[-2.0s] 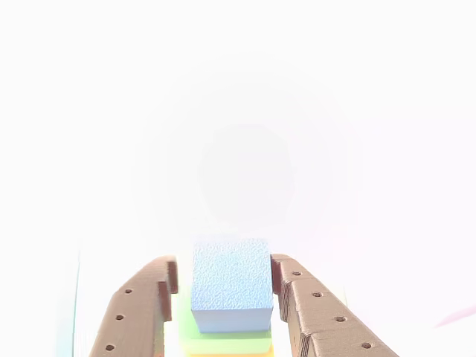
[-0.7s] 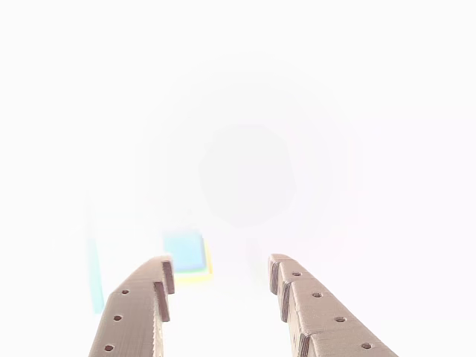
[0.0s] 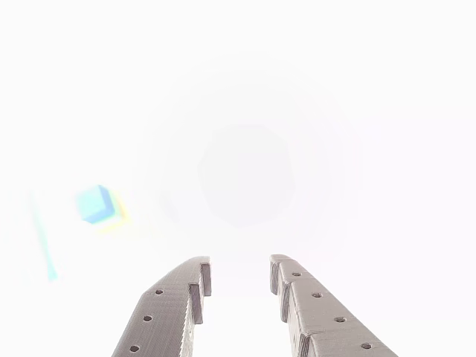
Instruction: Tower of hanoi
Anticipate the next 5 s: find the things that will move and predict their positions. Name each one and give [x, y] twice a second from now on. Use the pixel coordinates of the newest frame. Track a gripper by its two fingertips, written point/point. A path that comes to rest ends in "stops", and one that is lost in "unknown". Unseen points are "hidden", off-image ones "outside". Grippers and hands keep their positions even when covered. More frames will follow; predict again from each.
large lilac square block: hidden hidden hidden [131, 267] [144, 272] [138, 275] [127, 277] [116, 280] [136, 281] [159, 287] [161, 285]
robot gripper: [206, 259]/[274, 257] [137, 277]/[274, 257] [69, 295]/[273, 257] [0, 312]/[273, 257] [0, 322]/[273, 256] stops

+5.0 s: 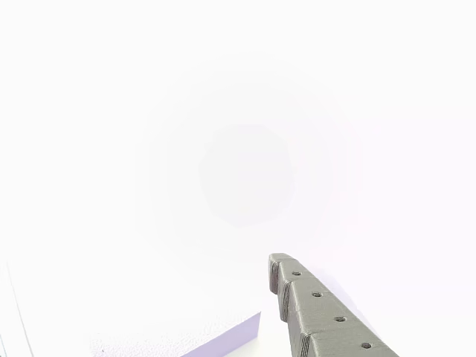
large lilac square block: [161, 285] [171, 273] [173, 264] [172, 265] [171, 270] [172, 273] [173, 273] [174, 274] [182, 268] [187, 263] [188, 260]
robot gripper: [0, 324]/[273, 256] [0, 324]/[273, 256] [0, 318]/[273, 256] [4, 300]/[273, 256] [12, 280]/[273, 256] [24, 276]/[273, 256] [42, 272]/[273, 256] [62, 267]/[273, 256] [79, 264]/[273, 256] [91, 262]/[273, 256] [91, 262]/[274, 256]

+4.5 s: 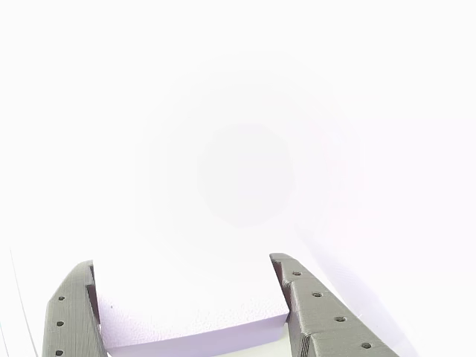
small blue cube: hidden hidden hidden hidden hidden [315, 285] [348, 300] [431, 343] hidden hidden hidden

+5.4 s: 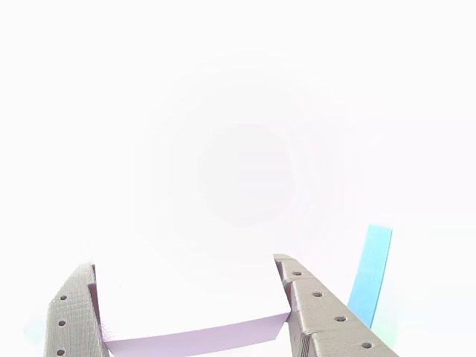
small blue cube: hidden hidden hidden hidden hidden hidden hidden [265, 203] [250, 221] [226, 252] [202, 276]
large lilac square block: [188, 256] [188, 256] [188, 260] [194, 288] [213, 332] [208, 297] [160, 256] [113, 215] [70, 221] [31, 257] [0, 286]
robot gripper: [92, 263]/[276, 257] [92, 263]/[276, 256] [83, 265]/[275, 256] [53, 274]/[273, 257] [101, 268]/[274, 257] [220, 261]/[274, 257] [198, 259]/[274, 257] [176, 258]/[274, 257] [142, 260]/[274, 256] [100, 265]/[274, 256] [67, 269]/[274, 256]

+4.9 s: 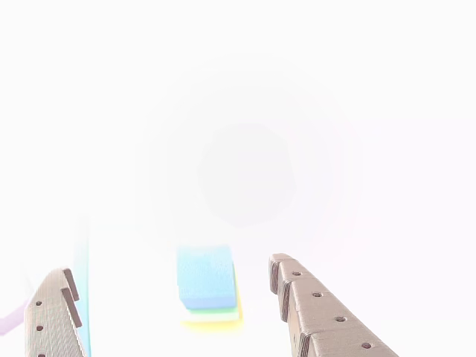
small blue cube: [206, 277] [187, 275] [189, 284] [196, 285] [195, 288] [197, 289] [202, 288] [208, 285] [216, 277] [231, 277] [232, 277]
large lilac square block: [0, 286] [0, 284] [0, 294] [0, 294] [0, 297] [0, 297] [0, 296] [0, 292] [0, 286] stops
robot gripper: [67, 269]/[274, 256] [67, 269]/[274, 256] [67, 269]/[274, 256] [74, 267]/[274, 257] [79, 267]/[274, 257] [93, 265]/[274, 257] [116, 262]/[274, 257] [141, 259]/[274, 257] [163, 258]/[273, 257] [188, 258]/[274, 257] [190, 257]/[274, 257]

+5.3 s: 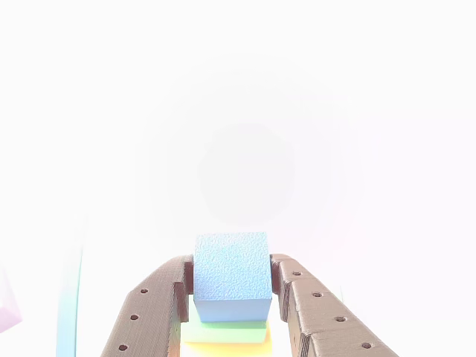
small blue cube: [232, 277] [232, 277] [232, 277] [232, 277] [232, 277] [232, 277] [232, 277] [232, 277] [228, 278] [216, 294] [228, 337]
large lilac square block: [0, 283] [0, 302] [108, 275] [163, 240] [207, 245] [219, 311] [225, 332] [226, 307] [223, 306] [211, 314] [223, 345]
robot gripper: [190, 257]/[274, 257] [190, 257]/[274, 257] [190, 257]/[274, 257] [190, 257]/[274, 257] [190, 257]/[274, 257] [190, 257]/[274, 257] [190, 257]/[274, 257] [190, 257]/[274, 256] [184, 257]/[274, 256] [156, 258]/[273, 257] [131, 262]/[274, 257]

